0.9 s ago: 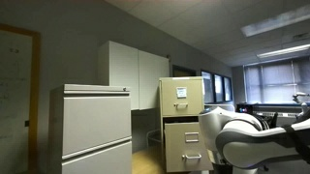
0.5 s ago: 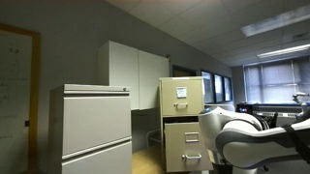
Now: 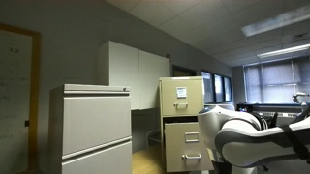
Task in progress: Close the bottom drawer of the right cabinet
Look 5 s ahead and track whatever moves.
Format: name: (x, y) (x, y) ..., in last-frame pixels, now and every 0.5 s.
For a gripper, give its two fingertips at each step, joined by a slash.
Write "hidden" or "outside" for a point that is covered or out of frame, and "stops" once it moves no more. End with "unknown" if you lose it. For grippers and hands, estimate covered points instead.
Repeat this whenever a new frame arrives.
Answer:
beige file drawer with metal handle: (191, 145) (191, 145) (191, 145) (189, 143) (187, 140) (185, 137) (185, 136) stops
gripper: outside (222, 154)/(215, 165) (198, 140)/(196, 143) (188, 135)/(188, 135) (183, 132)/(183, 132) (182, 128)/(182, 128) (186, 127)/(186, 127) stops

